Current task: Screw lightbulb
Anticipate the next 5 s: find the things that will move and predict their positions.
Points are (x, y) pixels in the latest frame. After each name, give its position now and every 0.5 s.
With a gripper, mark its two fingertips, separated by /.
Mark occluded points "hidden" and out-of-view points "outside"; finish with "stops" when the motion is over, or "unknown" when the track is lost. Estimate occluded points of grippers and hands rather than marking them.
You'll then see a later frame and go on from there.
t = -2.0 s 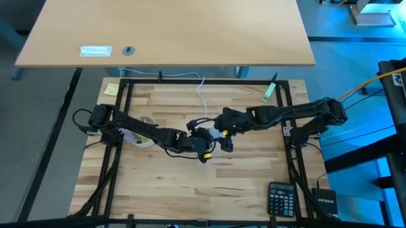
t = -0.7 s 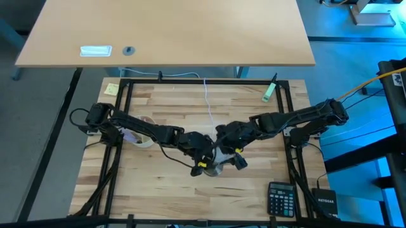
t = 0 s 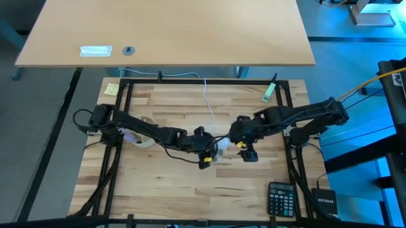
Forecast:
round lamp socket with white cord: (214, 153) (216, 154) (217, 156) (217, 157) (218, 158) (220, 159) (221, 159) (218, 155) (217, 150) (217, 149) (217, 157)
robot's left gripper: (215, 146)/(216, 153) (217, 150)/(218, 156) (216, 150)/(218, 159) (207, 153)/(209, 163) (214, 151)/(216, 161) (219, 152)/(220, 162) (221, 154)/(222, 160) (218, 150)/(219, 156) (217, 144)/(219, 150) (216, 145)/(218, 150) (217, 151)/(218, 157)
robot's right gripper: (237, 154)/(236, 137) (244, 153)/(242, 137) (242, 150)/(242, 134) (243, 150)/(242, 134) (239, 153)/(238, 137) (238, 152)/(237, 136) (238, 153)/(237, 137) (236, 155)/(234, 139) (219, 146)/(223, 131) (218, 143)/(221, 133) (222, 153)/(219, 144)

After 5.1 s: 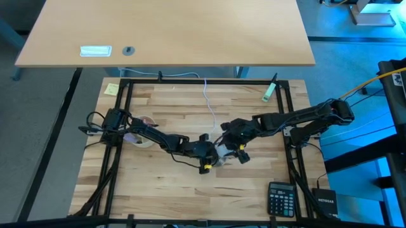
white lightbulb: (223, 151) (226, 159) (225, 156) (223, 153) (222, 149) stops
robot's left gripper: (217, 154)/(217, 160) (218, 159)/(217, 165) (217, 159)/(217, 165) (217, 154)/(217, 161) (214, 144)/(216, 150) (214, 144)/(216, 150) (214, 146)/(216, 152) stops
robot's right gripper: (223, 156)/(219, 147) (227, 163)/(219, 157) (225, 162)/(217, 150) (232, 156)/(231, 143) (220, 145)/(225, 133) (216, 147)/(221, 134) (218, 147)/(218, 138) (221, 150)/(216, 142) (223, 151)/(215, 147) (222, 154)/(212, 145) (235, 154)/(232, 141)

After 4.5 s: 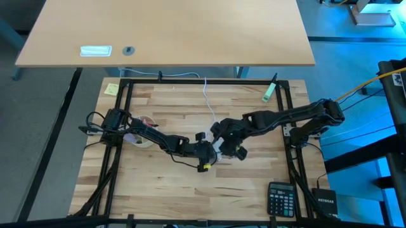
white lightbulb: (220, 146) (221, 147) (221, 146) (219, 141) (218, 138) (218, 137) (218, 138) (220, 142) (221, 154) (221, 159) (222, 154)
round lamp socket with white cord: (213, 155) (214, 154) (214, 153) (209, 147) (206, 144) (206, 143) (207, 145) (208, 150) (209, 162) (211, 169) (212, 168)
robot's left gripper: (213, 150)/(214, 157) (214, 148)/(215, 154) (214, 147)/(215, 153) (214, 145)/(215, 151) (210, 138)/(212, 144) (210, 137)/(212, 143) (210, 136)/(212, 142) (210, 137)/(212, 143) (214, 158)/(213, 165) (212, 164)/(210, 170) (213, 163)/(211, 169)
robot's right gripper: (222, 154)/(212, 145) (235, 154)/(232, 141) (230, 148)/(232, 136) (225, 142)/(231, 134) (221, 135)/(228, 127) (216, 139)/(222, 130) (215, 139)/(221, 131) (216, 139)/(220, 132) (222, 158)/(217, 148) (223, 164)/(214, 155) (223, 164)/(213, 152)

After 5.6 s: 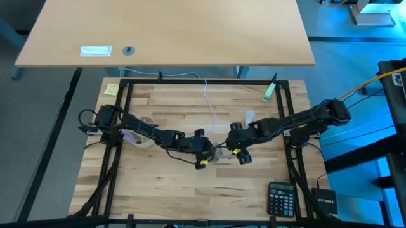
round lamp socket with white cord: (214, 153) (213, 144) stops
robot's left gripper: (213, 148)/(213, 154) (213, 139)/(213, 146) (210, 135)/(211, 146) (192, 134)/(191, 139) (170, 125)/(170, 126) (167, 126)/(167, 126) (161, 132)/(161, 132) (159, 132)/(159, 132) (160, 134)/(160, 134) stops
robot's right gripper: (232, 154)/(229, 142) (228, 154)/(227, 143) (228, 155)/(227, 144) (234, 141)/(234, 131) (249, 128)/(249, 128) (253, 128)/(253, 128) (253, 126)/(253, 125) (256, 124)/(256, 124) (250, 133)/(250, 132) stops

